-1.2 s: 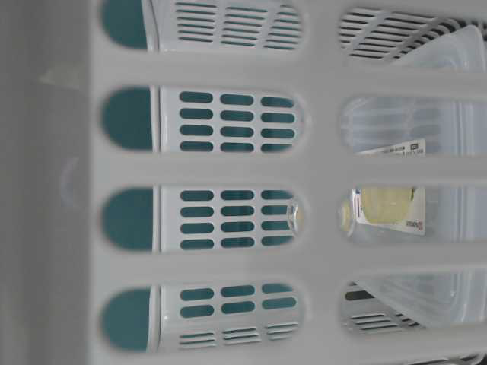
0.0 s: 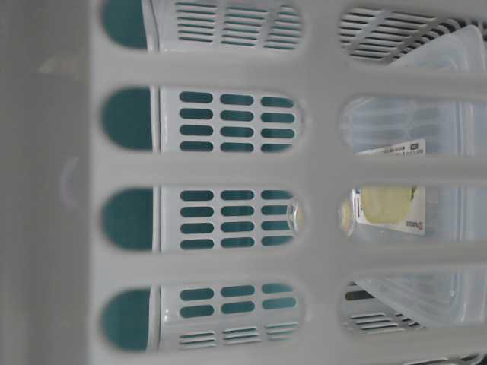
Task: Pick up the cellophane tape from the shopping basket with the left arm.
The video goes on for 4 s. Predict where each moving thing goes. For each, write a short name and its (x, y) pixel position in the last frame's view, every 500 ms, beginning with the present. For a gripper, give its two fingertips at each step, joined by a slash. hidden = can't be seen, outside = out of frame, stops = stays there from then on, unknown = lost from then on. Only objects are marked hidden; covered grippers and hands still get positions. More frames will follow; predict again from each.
yellowish cellophane tape roll: (387, 198) (383, 200) (380, 203) (377, 205) (378, 206) (378, 207) hidden hidden hidden
black robot gripper: outside outside outside (400, 192)/(391, 174) (409, 201)/(403, 183) (419, 210)/(415, 193) (314, 204)/(306, 189) outside outside

